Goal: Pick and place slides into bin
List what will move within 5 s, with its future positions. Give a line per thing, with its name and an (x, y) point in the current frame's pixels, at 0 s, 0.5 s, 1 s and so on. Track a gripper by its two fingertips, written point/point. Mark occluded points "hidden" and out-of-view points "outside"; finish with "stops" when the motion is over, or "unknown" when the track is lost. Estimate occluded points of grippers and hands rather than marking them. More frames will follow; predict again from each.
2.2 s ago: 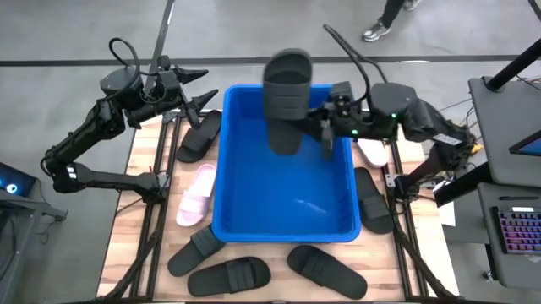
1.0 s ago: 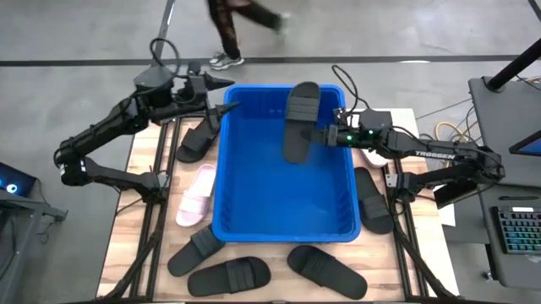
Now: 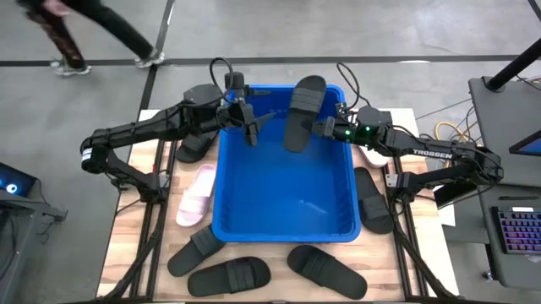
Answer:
black slide sandal: (303, 113) (306, 108) (308, 105) (309, 103) (308, 105) (306, 108) (306, 109) (305, 112) (304, 115) (303, 117) (300, 114)
robot's left gripper: (270, 92)/(274, 110) (285, 92)/(288, 108) (298, 96)/(298, 109) (301, 92)/(301, 102) (295, 90)/(296, 101) (293, 92)/(294, 103) (296, 94)/(297, 105) (296, 92)/(297, 104) (296, 93)/(297, 104) (296, 98)/(296, 100) (291, 95)/(291, 95)
robot's right gripper: (302, 124)/(302, 124) (304, 117)/(305, 118) (303, 117)/(304, 117) (304, 117)/(304, 117) (303, 118)/(304, 119) (304, 117)/(304, 118) (303, 119)/(303, 120) (300, 127)/(300, 127) (298, 134)/(299, 134) stops

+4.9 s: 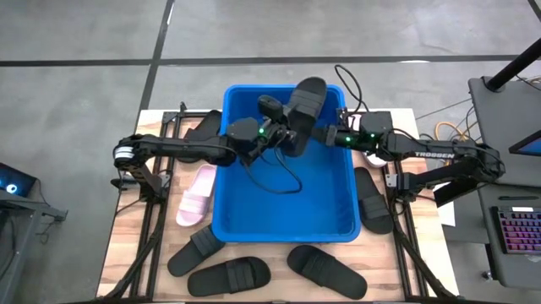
black slide sandal: (303, 117) (284, 105) (275, 135) (264, 139) (256, 138) (252, 138) (249, 140) stops
robot's left gripper: (294, 97)/(294, 97) (277, 94)/(277, 94) (269, 121)/(269, 121) (261, 127)/(261, 127) (255, 124)/(255, 124) (250, 125)/(250, 125) (249, 127)/(249, 127) (246, 124)/(245, 133) (247, 126)/(245, 141) (247, 125)/(247, 141) (262, 122)/(268, 136)
robot's right gripper: (299, 135)/(299, 135) (307, 128)/(307, 127) (312, 125)/(311, 123) (312, 125)/(311, 123) (312, 125)/(311, 123) (312, 123)/(312, 122) stops

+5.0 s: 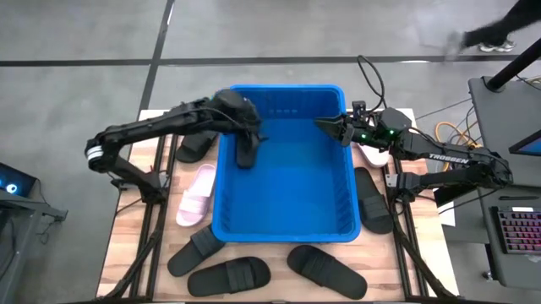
robot's left gripper: (262, 122)/(268, 136) (265, 112)/(267, 128) (265, 118)/(266, 135) (265, 119)/(267, 135) (257, 127)/(257, 141) (255, 147)/(251, 156) (233, 191)/(234, 191) (205, 193)/(215, 194) (191, 222)/(205, 226) (179, 238)/(197, 240) (180, 244)/(198, 245)
robot's right gripper: (314, 122)/(314, 119) (314, 123)/(314, 120) (314, 125)/(314, 121) (331, 162)/(321, 156) (338, 171)/(335, 163) (345, 167)/(345, 158) (342, 161)/(343, 153) (340, 158)/(343, 151) stops

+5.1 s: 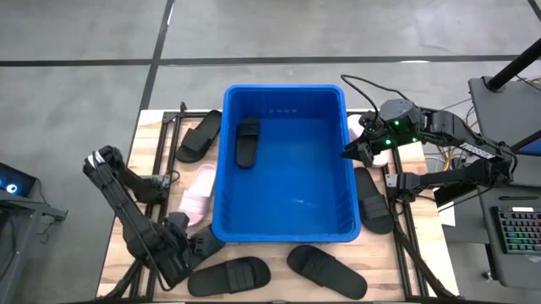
black slide sandal: (197, 249) (197, 249) (197, 249) (197, 249) (197, 249) (197, 249) (198, 248) (200, 246) (200, 248) (200, 251) (196, 263)
robot's left gripper: (182, 244)/(199, 246) (183, 248)/(200, 252) (192, 249)/(208, 254) (210, 245)/(224, 252) (193, 256)/(208, 263) (193, 257)/(208, 264) (207, 254)/(222, 259) (211, 246)/(224, 252) (219, 251)/(219, 252) (213, 258)/(213, 258) (200, 275)/(200, 275)

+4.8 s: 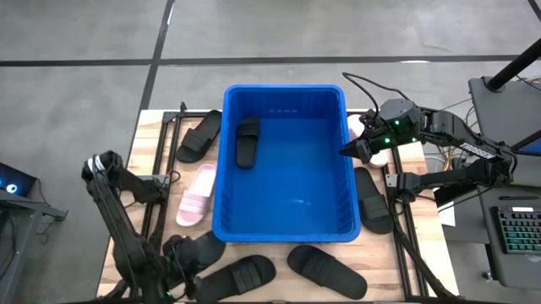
black slide sandal: (196, 258) (197, 270) (204, 270) (218, 251) (233, 212) (249, 173) (262, 156) (275, 139) stops
robot's left gripper: (208, 267)/(208, 267) (195, 285)/(195, 285) (204, 294)/(204, 294) (223, 270)/(223, 271) (243, 226)/(243, 226) (259, 174)/(259, 174) (277, 132)/(277, 132) (288, 129)/(288, 129) (290, 129)/(290, 129) (285, 125)/(285, 125) (286, 131)/(286, 131)
robot's right gripper: (339, 153)/(343, 148) (339, 153)/(343, 148) (339, 152)/(343, 147) (339, 150)/(343, 145) (339, 150)/(343, 145) (338, 145)/(344, 141) (339, 145)/(344, 140) (339, 141)/(345, 135) stops

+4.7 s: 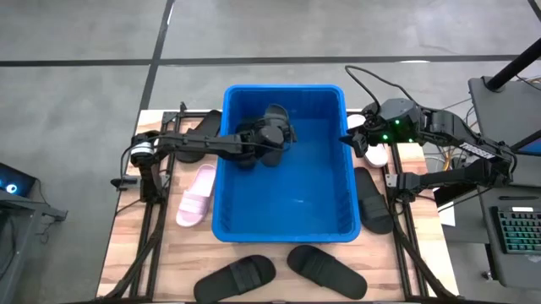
black slide sandal: (273, 135) (272, 137) (272, 139) (271, 139) (270, 138) (276, 142) (281, 143) stops
robot's left gripper: (284, 125)/(284, 125) (286, 133)/(286, 133) (283, 131)/(283, 131) (281, 130)/(281, 130) (281, 130)/(281, 130) (279, 130)/(284, 130) (280, 134)/(290, 134) (288, 135)/(298, 135) (307, 129)/(313, 135) (310, 122)/(310, 122) (265, 91)/(265, 91)
robot's right gripper: (339, 139)/(345, 133) (338, 138)/(344, 132) (338, 138)/(344, 132) (338, 138)/(344, 132) (338, 138)/(344, 132) (338, 138)/(344, 132) (338, 138)/(344, 132) (338, 138)/(344, 132) (338, 138)/(344, 132) (338, 139)/(344, 132) (326, 133)/(329, 124)

